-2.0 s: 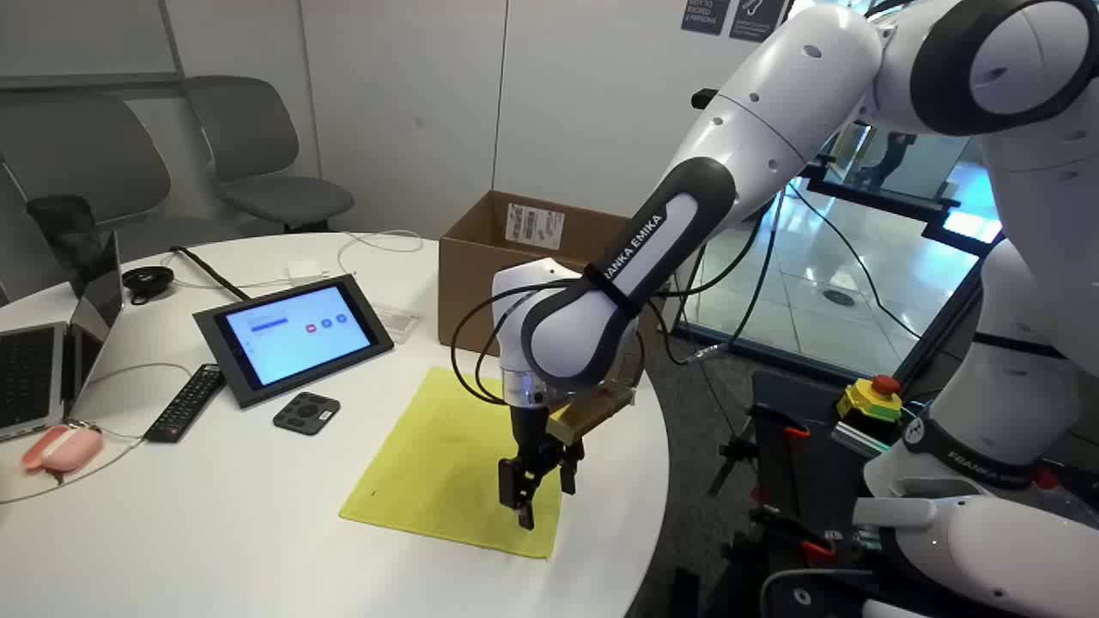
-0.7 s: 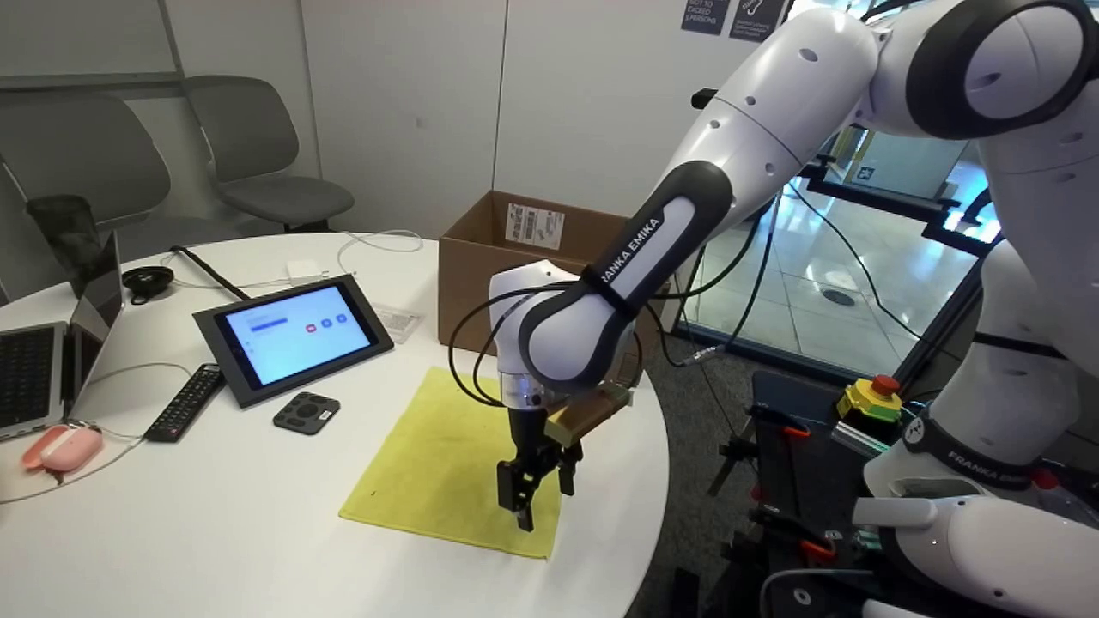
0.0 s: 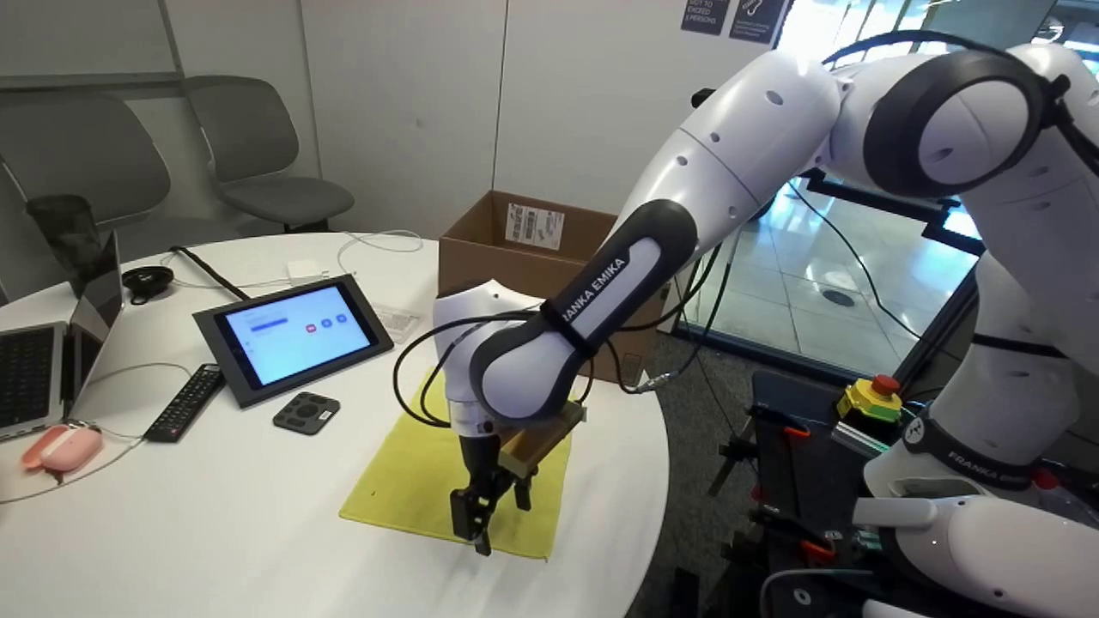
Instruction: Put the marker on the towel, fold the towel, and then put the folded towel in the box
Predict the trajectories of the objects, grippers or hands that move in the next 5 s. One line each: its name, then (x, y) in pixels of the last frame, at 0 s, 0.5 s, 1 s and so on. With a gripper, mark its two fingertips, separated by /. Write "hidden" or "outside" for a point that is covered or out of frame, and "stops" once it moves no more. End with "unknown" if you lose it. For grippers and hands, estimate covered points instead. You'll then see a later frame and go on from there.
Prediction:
green-capped white marker: hidden hidden hidden hidden hidden hidden hidden hidden hidden (398, 523) (438, 490)
gripper: (523, 507)/(487, 549) (477, 536)/(441, 588) (443, 562)/outside (411, 566)/outside (400, 577)/outside (398, 605)/outside (393, 616)/outside (395, 615)/outside (398, 577)/(392, 591) (413, 518)/(406, 529) (454, 487)/(448, 496)

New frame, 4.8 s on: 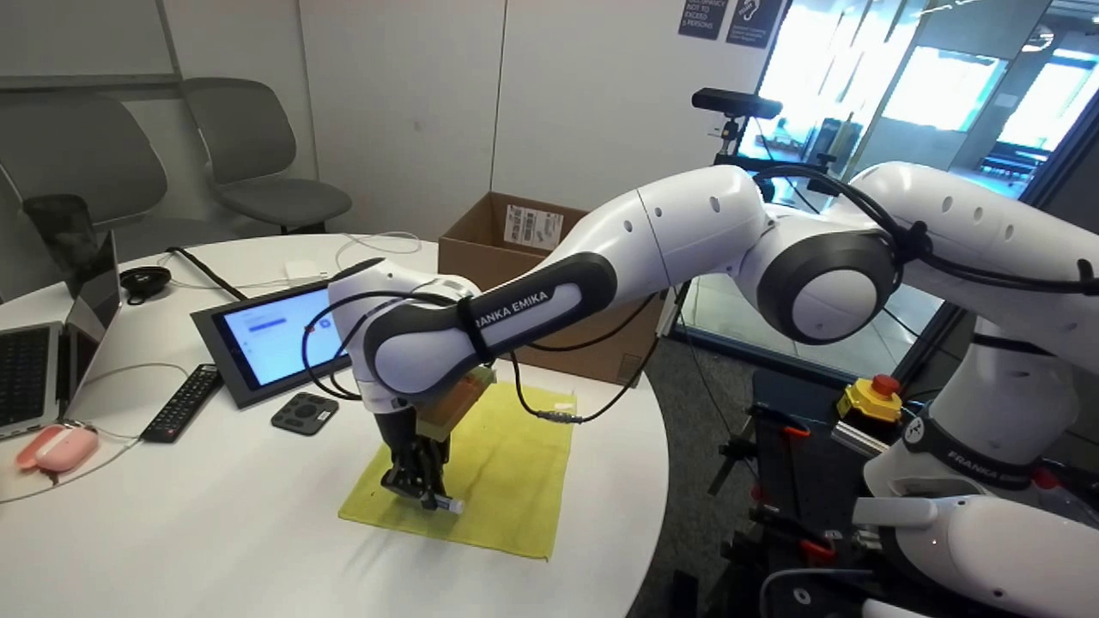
green-capped white marker: (426, 496) (456, 482) (473, 471) (477, 453) (492, 443) (503, 444) stops
gripper: (439, 495)/(433, 505) (472, 480)/(466, 489) (489, 473)/(484, 482) (487, 456)/(481, 463) (507, 437)/(500, 444) (514, 443)/(508, 450) (522, 446)/(510, 461) (530, 432)/(502, 463) (555, 426)/(521, 449) (572, 410)/(533, 424) (581, 401)/(541, 412)

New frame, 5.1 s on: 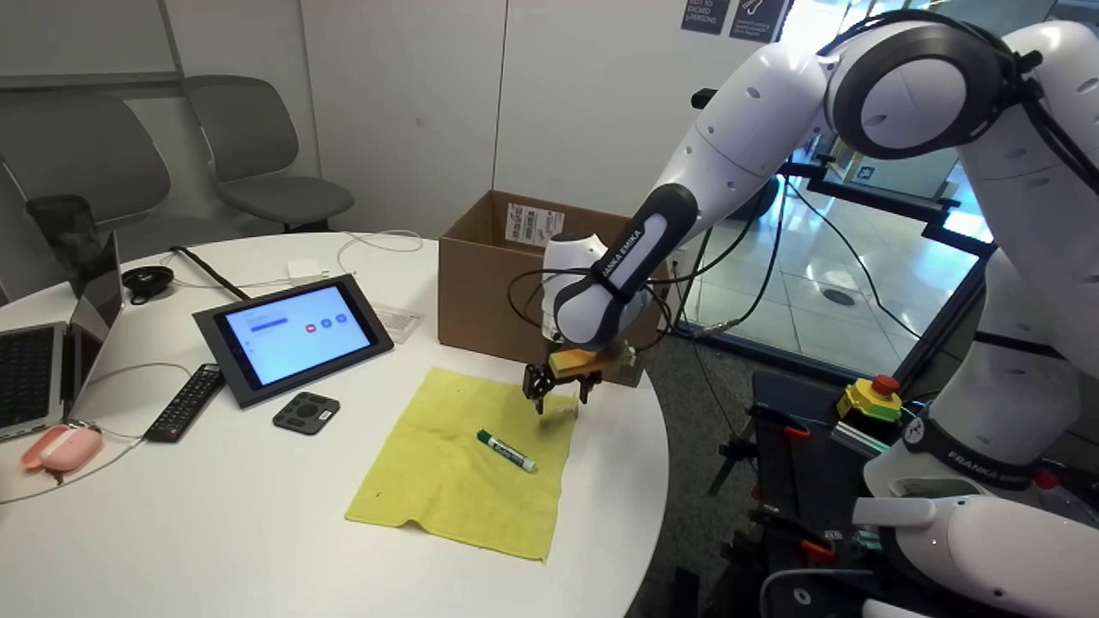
gripper: (582, 401)/(542, 411) (590, 398)/(551, 409) (592, 396)/(554, 407) (583, 396)/(547, 408) (577, 397)/(543, 408) (561, 400)/(547, 404) (551, 403)/(546, 404) (533, 408)/(528, 410) (515, 410)/(511, 412) (501, 419)/(497, 421) (496, 454)/(493, 458)

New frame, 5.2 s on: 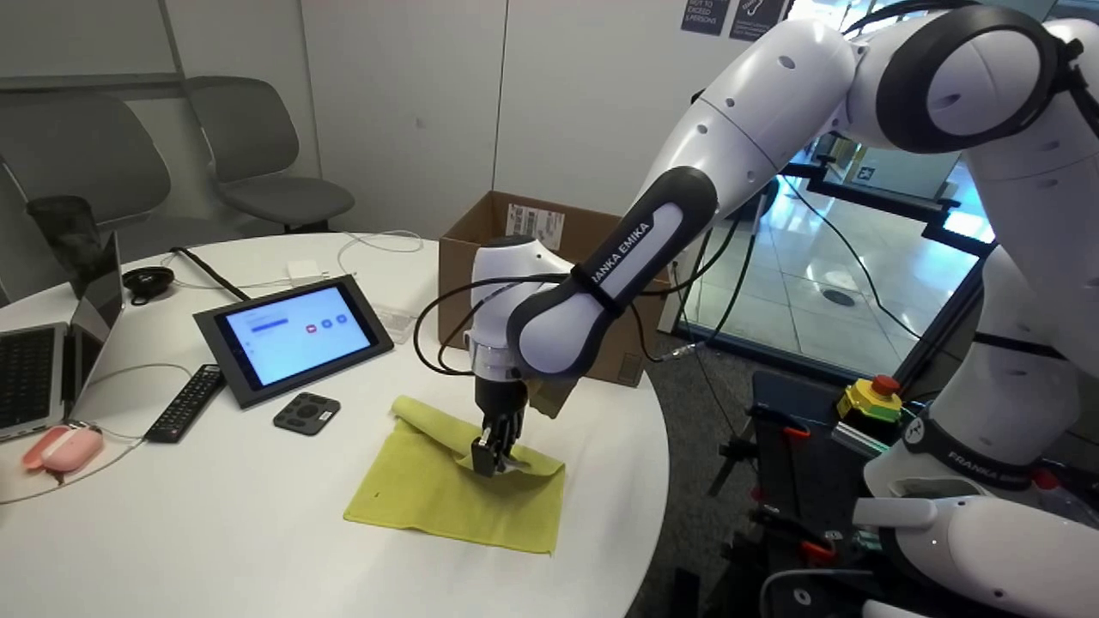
yellow towel: (460, 481) (459, 488) (459, 493) (462, 498) (465, 502) stops
gripper: (500, 469)/(497, 474) (502, 493)/(500, 498) (500, 514)/(499, 520) (525, 532)/(525, 537) (552, 520)/(552, 525) (557, 545)/(557, 550) (545, 533)/(541, 563) (496, 475)/(470, 509) (486, 443)/(452, 471) (483, 458)/(456, 498) (458, 427)/(441, 469)

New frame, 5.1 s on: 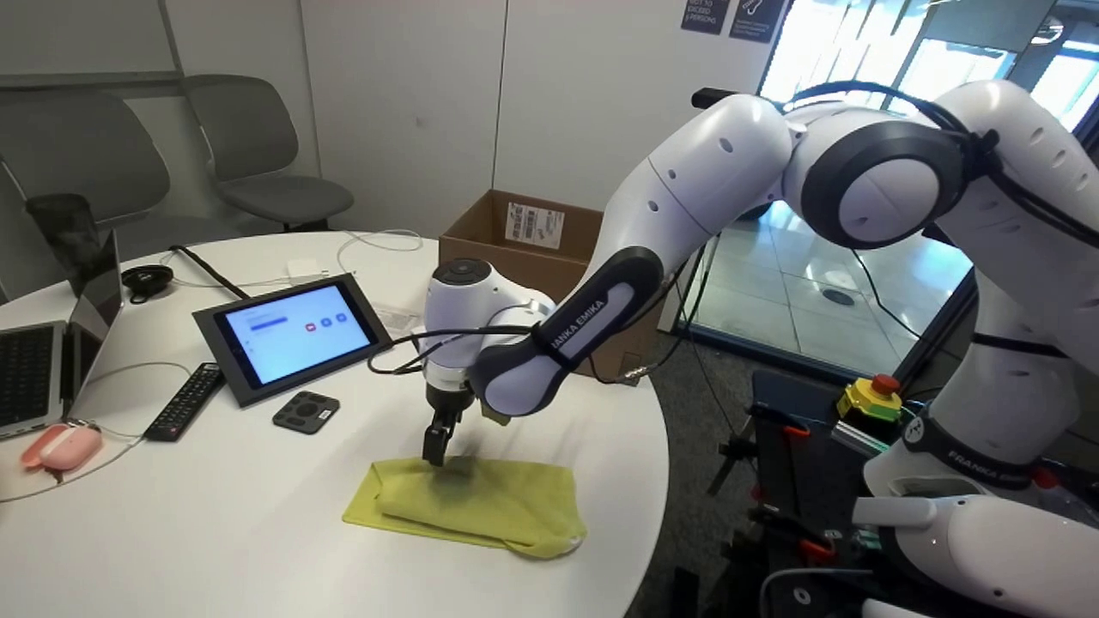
gripper: (455, 422)/(439, 463) (434, 414)/(420, 453) (416, 425)/(403, 462) (412, 427)/(397, 463) (413, 416)/(390, 454) (437, 417)/(414, 457) (453, 439)/(433, 481) (446, 445)/(430, 487) (434, 449)/(424, 491) (433, 451)/(426, 492) (427, 460)/(424, 478)

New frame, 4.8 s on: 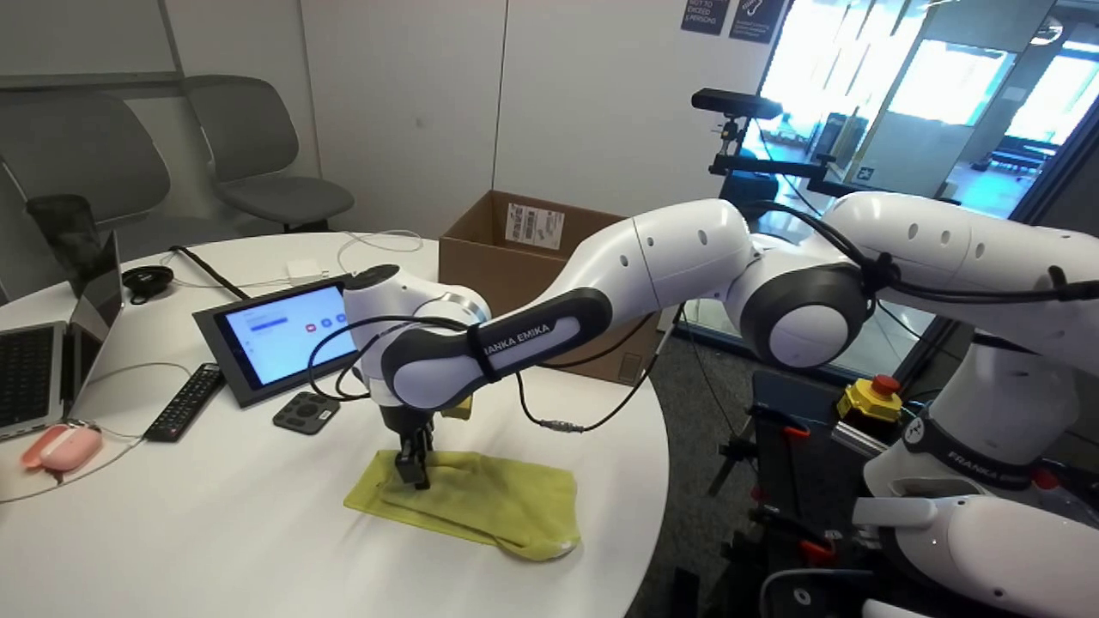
yellow towel: (470, 503) (473, 498) (491, 498) (486, 479) (482, 463) (490, 476) (498, 471) (514, 476) (538, 498) (548, 505) (558, 513)
gripper: (430, 457)/(425, 484) (431, 463)/(430, 469) (453, 455)/(451, 461) (444, 433)/(442, 438) (448, 409)/(445, 413) (465, 434)/(462, 438) (473, 415)/(470, 419) (499, 413)/(495, 416) (552, 472)/(546, 477) (601, 517)/(596, 522) (598, 511)/(586, 522)

